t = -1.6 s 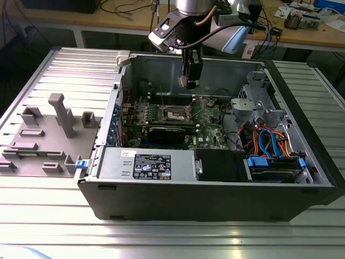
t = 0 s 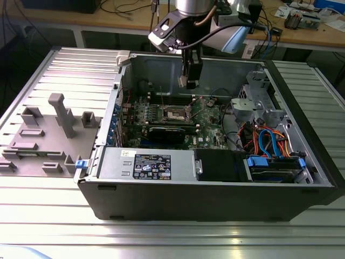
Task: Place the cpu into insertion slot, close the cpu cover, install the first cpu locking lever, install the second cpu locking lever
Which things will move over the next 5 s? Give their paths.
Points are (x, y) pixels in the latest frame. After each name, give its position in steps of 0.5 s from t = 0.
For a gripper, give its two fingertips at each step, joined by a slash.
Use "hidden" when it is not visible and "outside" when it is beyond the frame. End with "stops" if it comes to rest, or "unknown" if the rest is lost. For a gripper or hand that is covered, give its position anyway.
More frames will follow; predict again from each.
silver square CPU: (188, 82) (187, 86) (185, 89) (184, 90) (184, 90) (184, 90) (184, 90) (184, 90) (184, 90) (183, 92) (180, 96)
gripper: (181, 88)/(179, 77) (180, 92)/(178, 81) (178, 95)/(177, 85) (178, 95)/(176, 85) (178, 95)/(176, 85) (178, 96)/(176, 85) (178, 96)/(176, 85) (178, 96)/(176, 85) (178, 96)/(176, 86) (175, 99)/(174, 88) (173, 101)/(172, 91)

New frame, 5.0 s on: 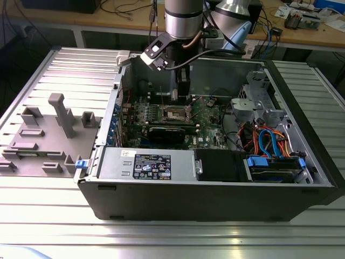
silver square CPU: (180, 96) (180, 97) (179, 98) (179, 99) (179, 102) (179, 105) (178, 107) stops
gripper: (173, 101)/(172, 91) (173, 103)/(172, 93) (173, 104)/(172, 93) (173, 105)/(172, 94) (172, 108)/(171, 97) (172, 110)/(171, 100) (172, 113)/(171, 102) stops

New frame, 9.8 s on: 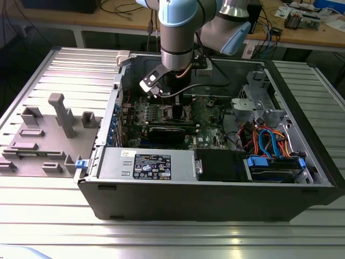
gripper: (169, 119)/(169, 107) (169, 119)/(169, 107) (169, 119)/(169, 108) (169, 119)/(169, 107) (169, 117)/(169, 106) (169, 112)/(169, 106) (169, 108)/(168, 107) stops

